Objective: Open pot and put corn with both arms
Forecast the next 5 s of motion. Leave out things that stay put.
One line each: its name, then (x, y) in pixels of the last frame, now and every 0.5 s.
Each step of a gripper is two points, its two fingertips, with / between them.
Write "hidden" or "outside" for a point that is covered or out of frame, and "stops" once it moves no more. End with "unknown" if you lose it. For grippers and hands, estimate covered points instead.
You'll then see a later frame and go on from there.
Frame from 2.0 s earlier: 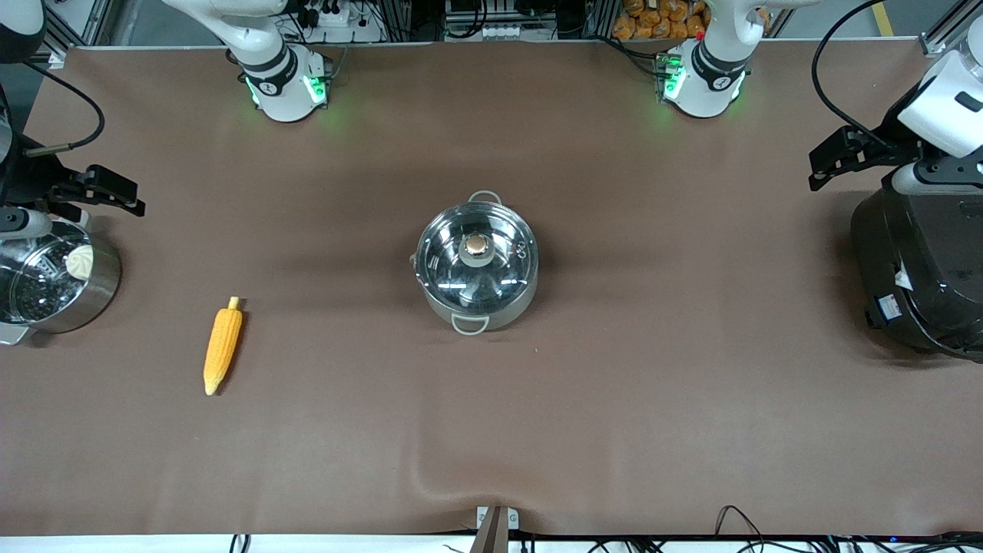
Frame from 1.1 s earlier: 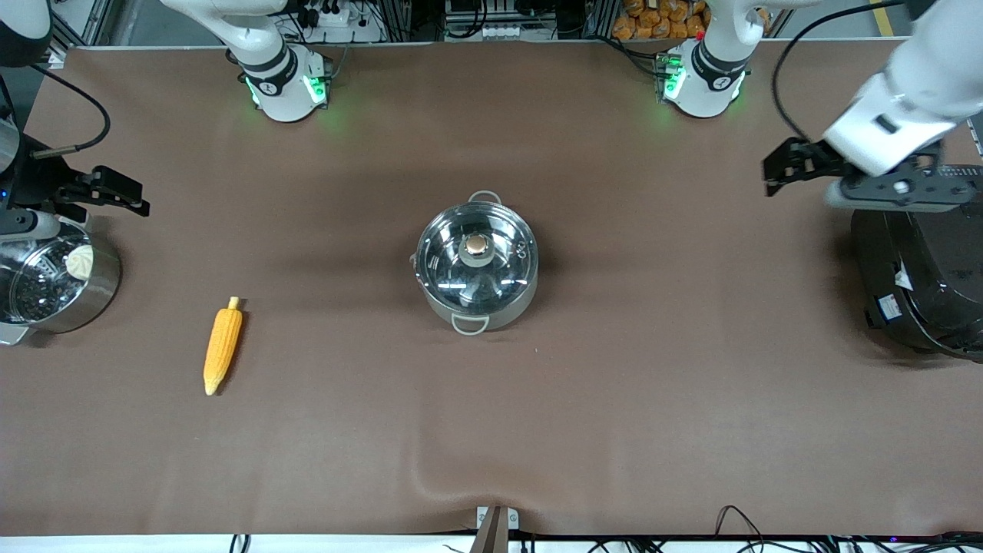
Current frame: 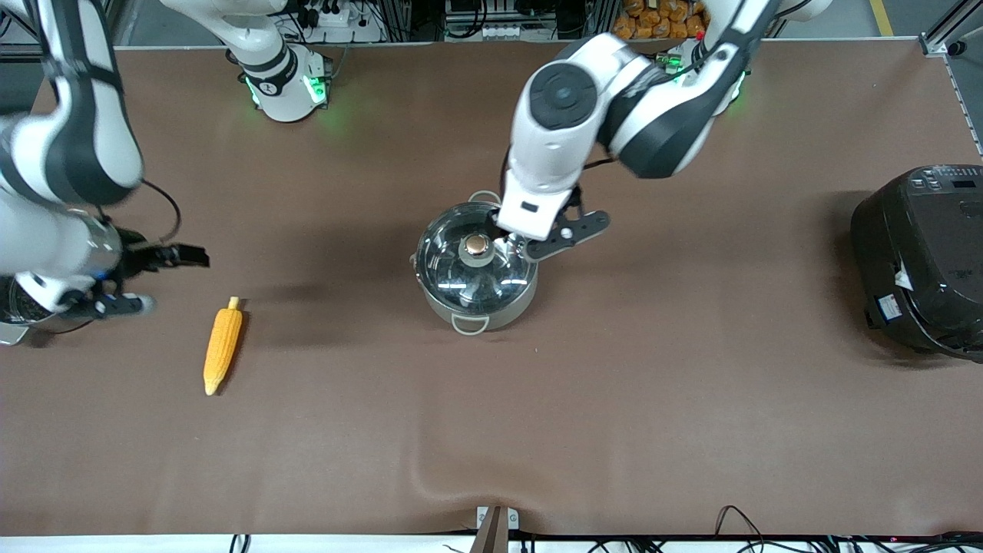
yellow corn cob: (223, 346) (223, 346) (223, 346) (223, 346) (221, 347) (221, 346) (252, 332) (286, 324) (353, 307) (426, 277) (455, 264)
glass pot lid with knob: (476, 255) (476, 255) (476, 255) (476, 255) (476, 255) (476, 255) (484, 253) (525, 250) (607, 246) (656, 245) (670, 252)
robot's left gripper: (504, 237)/(551, 217) (469, 253)/(510, 231) (465, 257)/(505, 236) (463, 259)/(500, 240) (465, 256)/(490, 244) (466, 256)/(487, 245) (461, 254)/(483, 243) (498, 240)/(522, 227) (602, 244)/(625, 228) (658, 247)/(680, 233) (678, 257)/(698, 245)
robot's right gripper: (158, 266)/(205, 262) (175, 297)/(218, 293) (200, 319)/(239, 316) (207, 329)/(244, 326) (214, 335)/(233, 331) (207, 338)/(222, 332) (244, 321)/(259, 310) (267, 318)/(281, 305) (335, 297)/(347, 284) (414, 260)/(428, 248) (441, 254)/(454, 243)

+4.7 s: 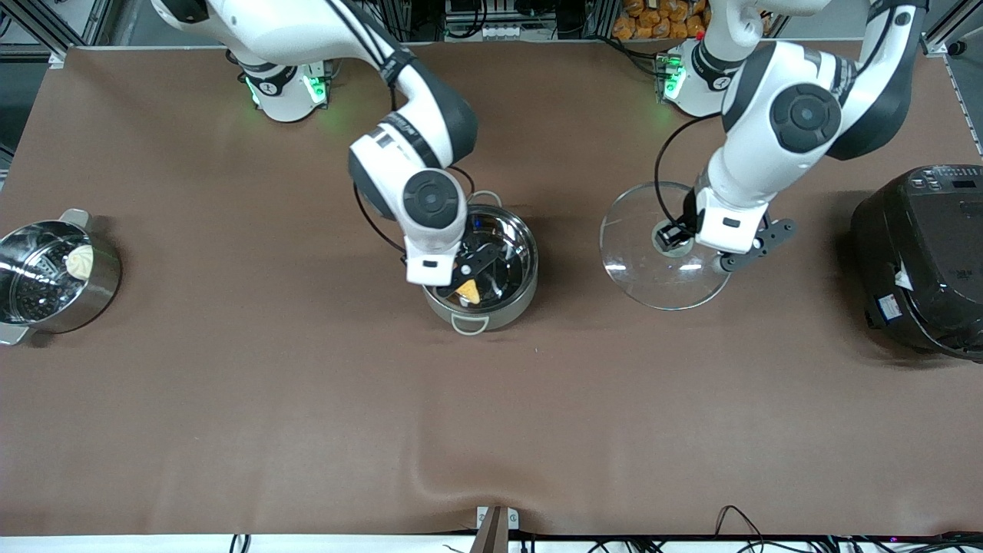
yellow corn cob: (448, 266) (459, 263) (469, 260) (476, 260) stops
glass pot lid with knob: (667, 246) (672, 255) (677, 264) (682, 272) (687, 278) stops
robot's left gripper: (664, 247)/(686, 234) (680, 260)/(700, 248) (674, 266)/(691, 255) (683, 272)/(701, 262) (690, 278)/(707, 267) (691, 282)/(707, 271) (690, 283)/(707, 272) (689, 293)/(719, 271) (715, 290)/(754, 269) (764, 271)/(815, 257) (816, 225)/(876, 212)
robot's right gripper: (428, 254)/(442, 243) (445, 252)/(458, 242) (455, 252)/(468, 241) (449, 259)/(479, 234) (430, 272)/(465, 248) (332, 296)/(380, 277) (193, 290)/(248, 276) (95, 238)/(156, 230) (72, 207)/(130, 206) (63, 191)/(123, 190) (58, 186)/(119, 185)

